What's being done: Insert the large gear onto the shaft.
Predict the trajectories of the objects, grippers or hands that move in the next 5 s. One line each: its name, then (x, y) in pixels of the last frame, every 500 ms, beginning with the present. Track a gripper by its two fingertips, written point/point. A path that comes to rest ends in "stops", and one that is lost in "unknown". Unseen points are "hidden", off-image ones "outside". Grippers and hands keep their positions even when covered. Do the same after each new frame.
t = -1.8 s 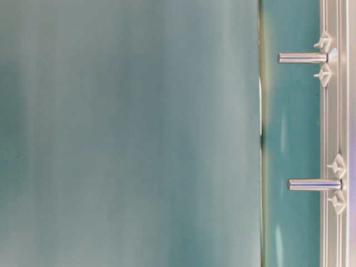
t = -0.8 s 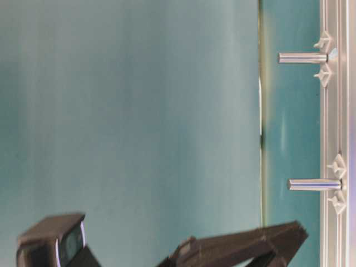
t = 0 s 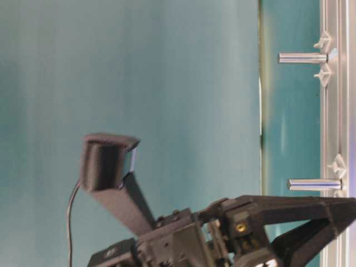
robot's left gripper: (344, 200)/(346, 202) outside outside outside outside outside outside outside outside outside outside

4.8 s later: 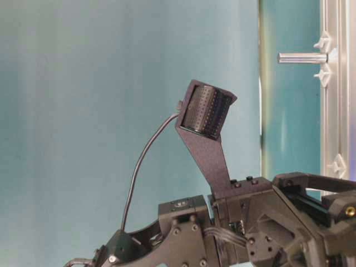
large blue gear: hidden hidden hidden hidden (318, 156) (263, 120) (254, 94) (249, 72) (260, 64) (271, 56) (276, 51)
robot's left gripper: outside outside outside (355, 180)/outside (282, 149)/(315, 163) (210, 111)/(225, 115) (205, 84)/(220, 85) (216, 67)/(233, 65) (228, 55)/(248, 50) (238, 51)/(259, 45) (246, 45)/(268, 40)

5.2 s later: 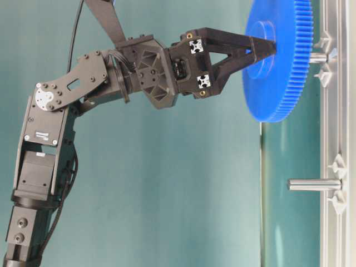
large blue gear: (278, 49) (281, 53) (282, 53) (282, 54) (281, 55) (280, 57) (291, 57) (305, 57) (318, 57) stops
robot's left gripper: (246, 46)/(268, 41) (251, 50)/(273, 45) (255, 51)/(278, 45) (249, 60)/(270, 53) (248, 58)/(268, 51) (244, 54)/(263, 47) (246, 57)/(266, 50) (243, 57)/(266, 48) (231, 50)/(252, 41) (227, 45)/(247, 36) (227, 44)/(247, 31)

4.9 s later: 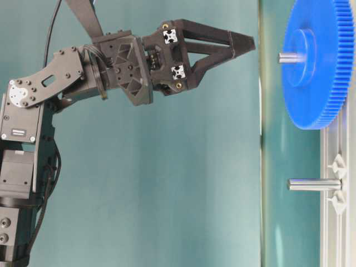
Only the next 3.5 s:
robot's left gripper: (228, 45)/(248, 34) (215, 54)/(232, 39) (202, 91)/(214, 77) (189, 126)/(194, 117) (181, 127)/(184, 117) (182, 122)/(186, 111) (181, 119)/(184, 107) (179, 117)/(181, 105)

